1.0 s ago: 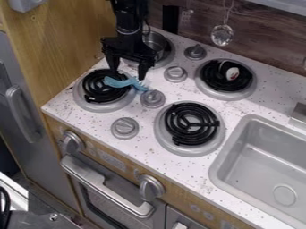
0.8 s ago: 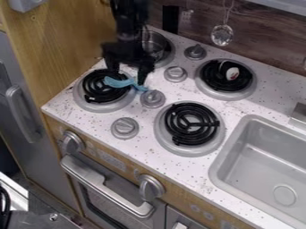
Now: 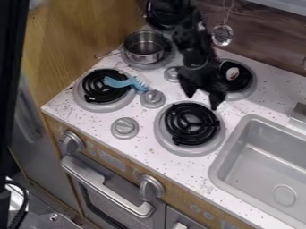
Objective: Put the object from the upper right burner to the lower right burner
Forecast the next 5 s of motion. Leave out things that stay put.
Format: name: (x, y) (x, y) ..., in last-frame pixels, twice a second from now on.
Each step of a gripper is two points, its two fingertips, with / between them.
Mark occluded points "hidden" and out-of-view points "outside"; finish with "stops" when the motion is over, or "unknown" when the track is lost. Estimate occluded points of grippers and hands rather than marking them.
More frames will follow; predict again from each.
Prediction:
black and white toy sushi roll: (229, 71) (229, 71) (229, 71) (230, 69) (232, 67) (231, 67) (223, 69) (199, 59) (169, 93) (172, 102) (178, 111)
black robot gripper: (190, 97)/(214, 109) (210, 68)/(234, 79) (223, 67)/(248, 77) (223, 67)/(246, 77) (223, 66)/(244, 76) (220, 67)/(242, 77) (215, 66)/(234, 79) (191, 55)/(208, 68) (162, 91)/(178, 104) (165, 99)/(181, 114) (170, 107)/(185, 126)

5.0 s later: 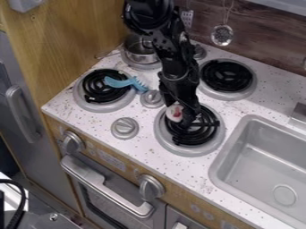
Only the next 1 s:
black and white toy sushi roll: (178, 111) (185, 114) (191, 116)
black robot gripper: (170, 107)/(185, 126) (166, 89)/(185, 109) (162, 71)/(185, 92)

